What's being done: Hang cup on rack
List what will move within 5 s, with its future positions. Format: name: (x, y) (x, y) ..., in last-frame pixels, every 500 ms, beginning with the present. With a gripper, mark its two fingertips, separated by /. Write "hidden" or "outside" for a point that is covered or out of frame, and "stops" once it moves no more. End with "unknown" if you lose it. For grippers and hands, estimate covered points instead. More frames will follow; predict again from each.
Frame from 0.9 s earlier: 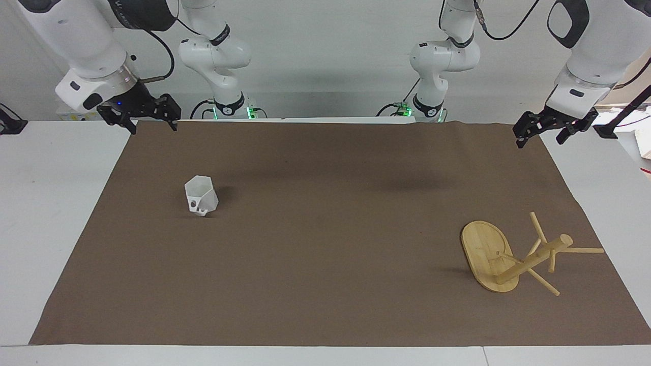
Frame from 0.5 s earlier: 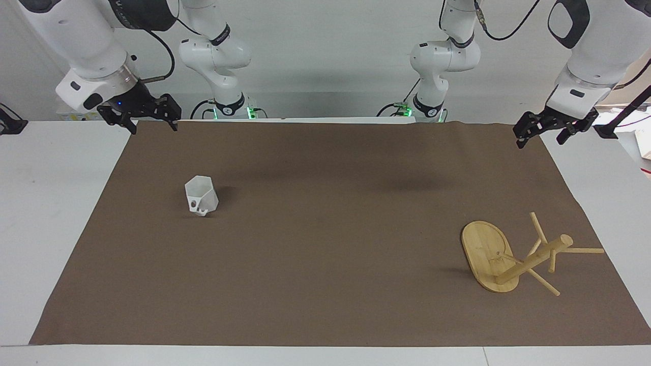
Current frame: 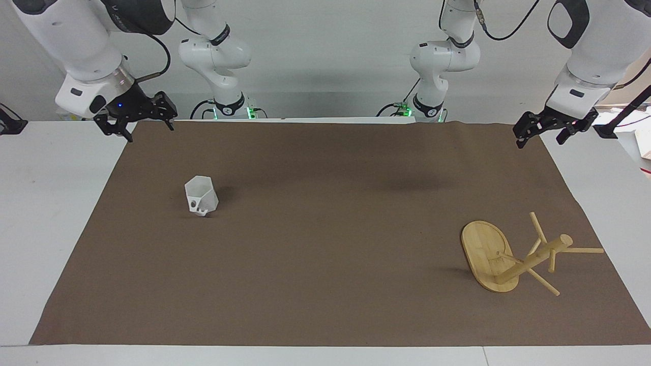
white faceted cup: (201, 195) (201, 195) (201, 195) (202, 195) (202, 195) (209, 193) (255, 192) (316, 181) (332, 174) stops
robot's left gripper: (522, 144)/(559, 140) (506, 144)/(541, 143) (506, 144)/(541, 143) (507, 144)/(542, 143) (507, 144)/(542, 143) (507, 144)/(542, 142) (506, 144)/(539, 141) (424, 152)/(456, 148) (383, 156)/(417, 156) (353, 167)/(386, 168) (334, 169)/(360, 169)
robot's right gripper: (133, 137)/(172, 128) (112, 180)/(137, 154) (158, 210)/(168, 183) (198, 207)/(204, 183) (200, 209)/(206, 186) (214, 206)/(219, 184) (256, 206)/(257, 185) (323, 197)/(323, 175) (340, 187)/(341, 166) stops

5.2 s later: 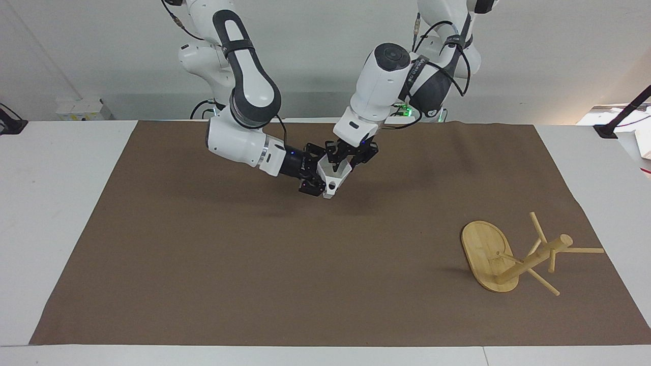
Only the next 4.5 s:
white faceted cup: (334, 174) (334, 174) (338, 178) (381, 196) (441, 235) (466, 245) (484, 252) (495, 256) (502, 263) (500, 265)
robot's left gripper: (335, 171)/(349, 170) (342, 172)/(344, 171) (347, 174)/(348, 174) (388, 190)/(390, 189) (445, 228)/(446, 228) (471, 236)/(471, 236) (484, 244)/(484, 243) (493, 243)/(493, 243) (509, 242)/(513, 234) (510, 203)/(526, 190)
robot's right gripper: (338, 188)/(339, 167) (338, 188)/(339, 167) (328, 188)/(330, 161) (232, 193)/(234, 166) (147, 169)/(163, 139) (126, 144)/(161, 124) (133, 121)/(173, 113) (138, 126)/(177, 119) stops

